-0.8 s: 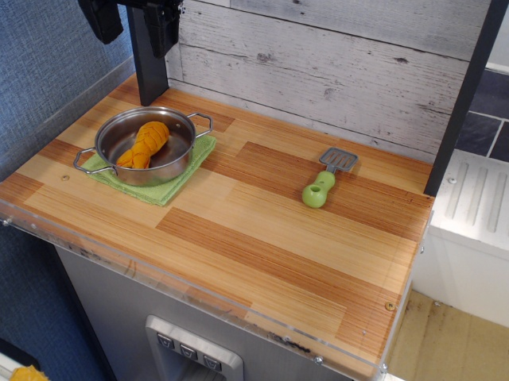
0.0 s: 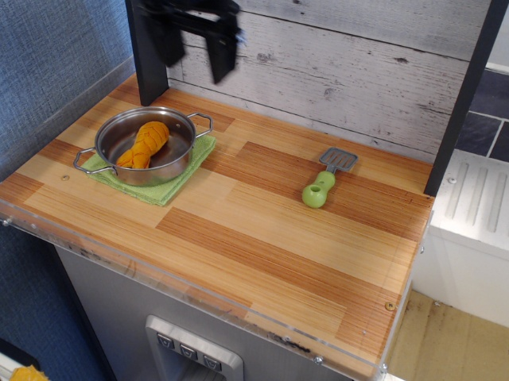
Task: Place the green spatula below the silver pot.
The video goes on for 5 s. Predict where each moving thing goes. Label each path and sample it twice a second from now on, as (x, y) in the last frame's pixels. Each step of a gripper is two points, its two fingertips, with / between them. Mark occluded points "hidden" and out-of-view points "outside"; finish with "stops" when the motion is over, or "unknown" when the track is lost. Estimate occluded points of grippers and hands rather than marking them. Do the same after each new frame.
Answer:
green-handled spatula: (328, 177) (328, 177) (328, 177) (328, 177) (324, 180) (322, 172) (310, 142) (269, 152) (229, 162) (201, 189) (166, 214)
black robot gripper: (173, 64)/(220, 81) (237, 112)/(281, 138) (280, 158)/(322, 186) (306, 183)/(336, 207) (307, 191)/(330, 208) (306, 187)/(327, 198) (294, 161)/(320, 166) (258, 177)/(286, 172) (223, 192)/(252, 179) (197, 217)/(225, 202) (165, 240)/(192, 225)

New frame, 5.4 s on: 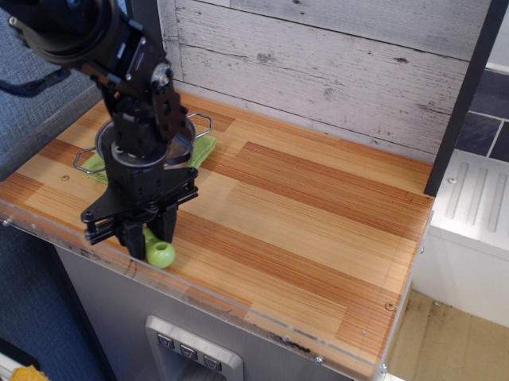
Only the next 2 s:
black robot gripper: (138, 258)/(165, 243) (136, 257)/(177, 235) (135, 256)/(187, 230) (128, 212)/(188, 185) (122, 168)/(189, 141)

